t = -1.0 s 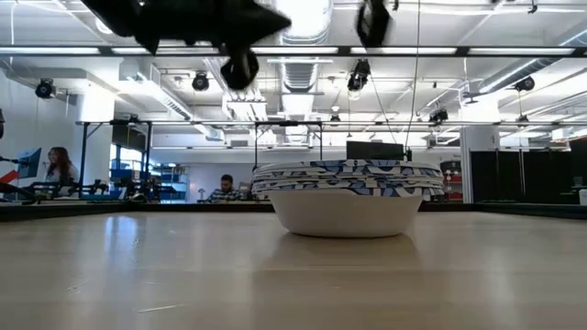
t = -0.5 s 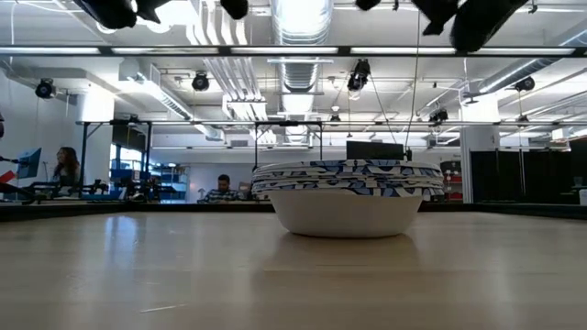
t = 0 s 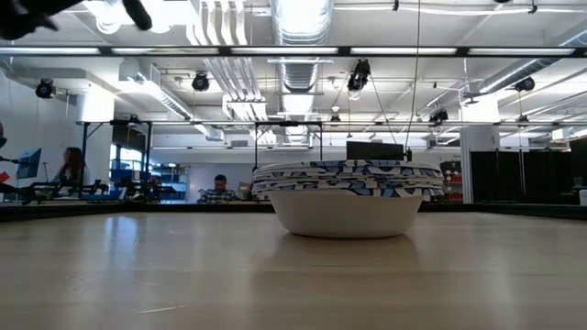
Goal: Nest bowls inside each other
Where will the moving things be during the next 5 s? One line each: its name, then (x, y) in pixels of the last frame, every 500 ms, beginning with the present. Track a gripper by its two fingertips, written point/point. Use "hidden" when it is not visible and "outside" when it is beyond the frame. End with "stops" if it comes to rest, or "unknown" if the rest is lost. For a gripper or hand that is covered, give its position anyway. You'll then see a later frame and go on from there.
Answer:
left gripper: outside (153, 57)/(151, 54) (153, 73)/(151, 70) (149, 90)/(147, 87) (143, 100)/(141, 98) (141, 111)/(139, 108) stops
right gripper: outside (464, 9)/(467, 6) (457, 34)/(460, 31) (460, 72)/(462, 68) (471, 106)/(473, 102) (475, 119)/(477, 115) (475, 119)/(477, 115) (475, 119)/(477, 115) (485, 114)/(487, 110) stops

